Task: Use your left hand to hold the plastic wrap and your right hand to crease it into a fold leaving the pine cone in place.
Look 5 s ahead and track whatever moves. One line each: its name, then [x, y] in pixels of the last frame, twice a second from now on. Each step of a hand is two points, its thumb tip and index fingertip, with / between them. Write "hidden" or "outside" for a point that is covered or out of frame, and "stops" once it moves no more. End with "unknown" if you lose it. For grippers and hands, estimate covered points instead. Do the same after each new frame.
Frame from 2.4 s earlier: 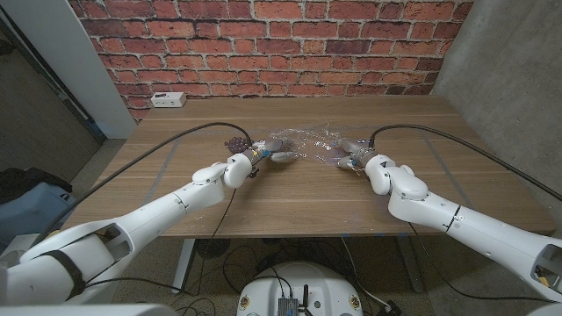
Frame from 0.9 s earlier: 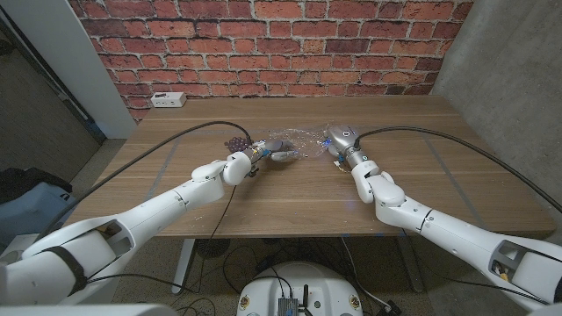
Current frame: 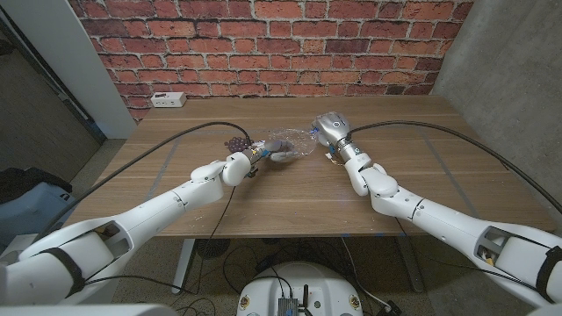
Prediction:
right robot hand: [317, 137]/[313, 127] [305, 132]/[299, 123] [297, 130]/[291, 122] [293, 131]/[285, 122] [300, 129]/[293, 119] [307, 132]/[301, 123] [313, 138]/[309, 128] [320, 143]/[317, 133] [326, 150]/[324, 136] [331, 154]/[330, 139] [336, 159]/[335, 142]

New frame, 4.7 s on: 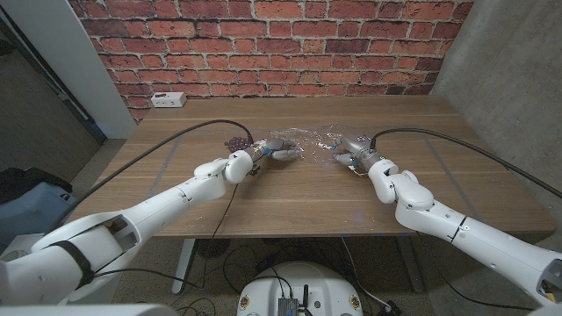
clear plastic wrap: [305, 145] [305, 145] [305, 145] [305, 144] [305, 143] [304, 143] [303, 141] [301, 138] [297, 136] [292, 135] [288, 134]
right robot hand: [333, 156]/[333, 140] [339, 161]/[337, 143] [341, 163]/[338, 143] [337, 159]/[334, 140] [333, 155]/[329, 138] [328, 150]/[325, 135] [321, 144]/[318, 131] [313, 138]/[308, 126] [305, 134]/[299, 124] [296, 132]/[290, 123] [289, 132]/[283, 123]

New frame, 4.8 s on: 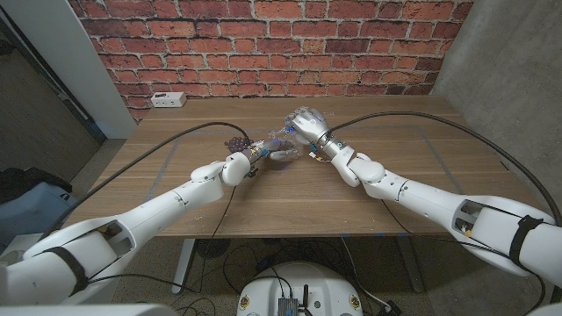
left robot hand: [298, 154]/[293, 145] [299, 154]/[293, 146] [298, 155]/[293, 146] [296, 155]/[291, 146] [290, 151]/[284, 144] [283, 145]/[276, 141] [276, 136]/[268, 135] [279, 133]/[271, 131] [289, 148]/[276, 142] [291, 135]/[279, 127] [288, 133]/[279, 118]
right robot hand: [292, 132]/[284, 123] [286, 133]/[280, 124] [283, 134]/[277, 125] [281, 136]/[274, 126] [280, 136]/[273, 126] [280, 135]/[273, 126] [279, 134]/[271, 125] [279, 133]/[272, 124] [291, 128]/[283, 118] [296, 129]/[289, 118] [292, 135]/[285, 126]

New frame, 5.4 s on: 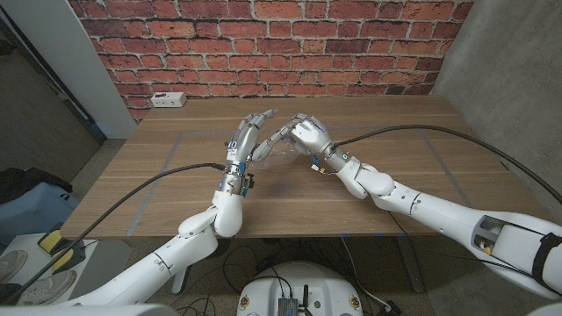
clear plastic wrap: [282, 148] [277, 153] [273, 158] [269, 162] [266, 167] [264, 170] [265, 169] stops
left robot hand: [286, 131]/[278, 111] [282, 127]/[276, 104] [278, 120]/[271, 96] [274, 114]/[266, 87] [272, 111]/[263, 83] stops
right robot hand: [289, 140]/[283, 133] [279, 146]/[274, 138] [270, 153]/[265, 145] [261, 160]/[256, 152] [256, 165]/[252, 156] [253, 170]/[248, 159] [252, 168]/[249, 153] [254, 163]/[253, 141] [256, 156]/[255, 133] [255, 156]/[253, 137] [254, 162]/[248, 146]

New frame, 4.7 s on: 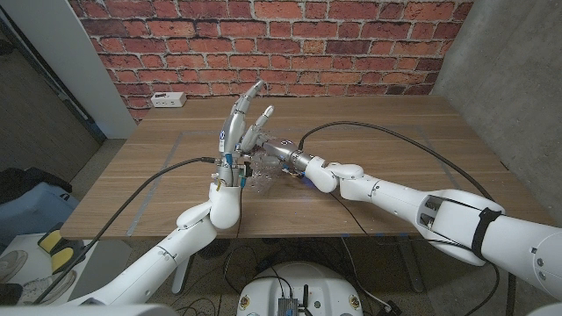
left robot hand: [272, 107]/[263, 81] [270, 106]/[261, 81] [270, 106]/[261, 80] [271, 105]/[262, 80] [274, 105]/[265, 81] [277, 104]/[268, 81] [276, 105]/[268, 81] [274, 105]/[268, 84] [270, 105]/[267, 86] [267, 106]/[265, 90] [263, 111]/[263, 97]
right robot hand: [255, 158]/[251, 140] [253, 164]/[246, 149] [251, 162]/[244, 150] [251, 159]/[246, 146] [253, 152]/[251, 134] [256, 146]/[255, 124] [260, 138]/[261, 117] [266, 129]/[268, 111] [272, 120]/[274, 107] [282, 116]/[285, 105] [296, 111]/[300, 102]

